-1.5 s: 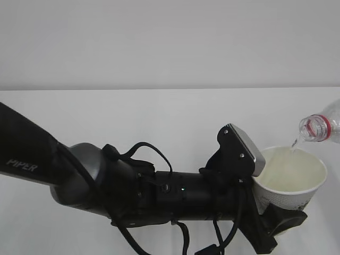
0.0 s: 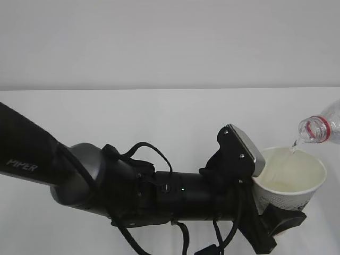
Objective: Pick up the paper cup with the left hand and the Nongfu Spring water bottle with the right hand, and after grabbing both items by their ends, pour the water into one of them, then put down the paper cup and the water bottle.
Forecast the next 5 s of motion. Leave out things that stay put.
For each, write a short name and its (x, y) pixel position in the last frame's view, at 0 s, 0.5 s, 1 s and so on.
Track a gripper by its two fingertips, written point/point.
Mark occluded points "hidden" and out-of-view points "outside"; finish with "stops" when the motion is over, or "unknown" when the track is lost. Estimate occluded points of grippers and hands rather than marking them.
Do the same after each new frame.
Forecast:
white paper cup: (285, 189) (285, 190) (285, 190) (284, 191) (280, 186) (275, 181) (276, 182) (276, 183) (276, 184) stops
robot's left gripper: (278, 185)/(302, 215) (278, 186)/(302, 215) (278, 187)/(301, 217) (277, 187)/(300, 216) (269, 178)/(292, 205) (269, 179)/(292, 206) (269, 179)/(292, 207) (269, 180)/(292, 208) (269, 181)/(291, 209) (269, 181)/(292, 209) (270, 183)/(292, 211)

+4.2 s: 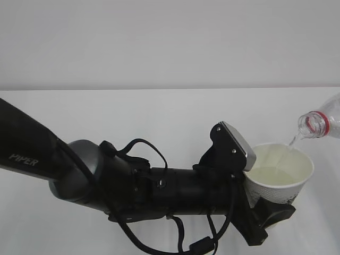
clear water bottle with red label: (325, 120) (325, 120) (325, 120) (325, 120) (325, 121) (325, 119) (326, 114) (330, 96) (334, 79) hidden hidden

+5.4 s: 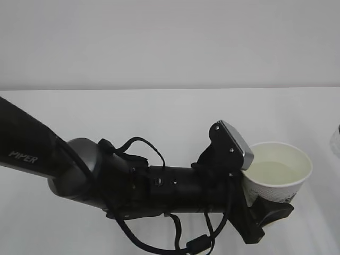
white paper cup: (274, 182) (260, 171) (246, 160) (241, 156) (241, 156) (241, 156) (240, 157) (240, 157) (240, 157) (240, 156) (234, 150)
clear water bottle with red label: (337, 139) (333, 131) (329, 124) (323, 113) (321, 108) (319, 109) (317, 112) (316, 111) (315, 111) stops
robot's left gripper: (267, 178)/(288, 206) (249, 163)/(269, 186) (240, 156)/(260, 178) (237, 154)/(256, 175) (236, 154)/(256, 175) (235, 155)/(255, 176) (235, 155)/(255, 176) (235, 155)/(255, 176) (235, 155)/(255, 176) (235, 154)/(254, 175) (234, 150)/(254, 170)
robot's right gripper: outside (337, 126)/outside (315, 133)/(337, 133) (304, 119)/(324, 119) (302, 119)/(322, 118) (300, 123)/(321, 122) (298, 122)/(318, 122) (296, 122)/(321, 122) (290, 122)/(322, 121) (299, 131)/(333, 130) (311, 115)/outside

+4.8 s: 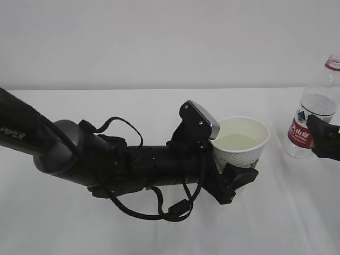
white paper cup: (239, 153) (223, 145) (202, 138) (160, 129) (127, 118) (107, 120) (84, 126) (71, 126) (68, 127) (70, 129) (72, 130)
robot's left gripper: (234, 152)/(254, 172) (230, 148)/(250, 167) (201, 138)/(219, 153) (161, 132)/(177, 143) (129, 121)/(147, 129) (107, 122)/(127, 128) (81, 132)/(103, 135) (66, 131)/(89, 131) (66, 130)/(89, 130) (68, 131)/(91, 131) (69, 134)/(91, 134)
robot's right gripper: (310, 121)/outside (317, 108)/outside (316, 117)/outside (316, 120)/outside (315, 121)/outside (314, 126)/outside stops

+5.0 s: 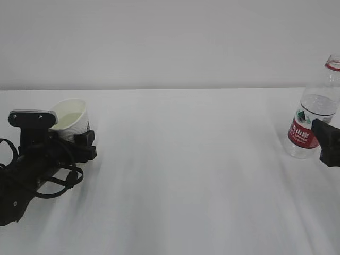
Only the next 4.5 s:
robot's left gripper: (69, 134)/(91, 134) (69, 134)/(92, 135) (68, 134)/(93, 135) (66, 135)/(96, 135) (68, 137)/(97, 137) (61, 141)/(92, 141) (50, 158)/(80, 158) (41, 144)/(71, 145) (30, 103)/(60, 104) (14, 77)/(45, 80)
robot's right gripper: (315, 126)/outside (315, 125)/outside (315, 125)/outside (315, 126)/outside (314, 126)/outside (313, 126)/outside (313, 125)/outside (313, 120)/outside (336, 94)/outside outside

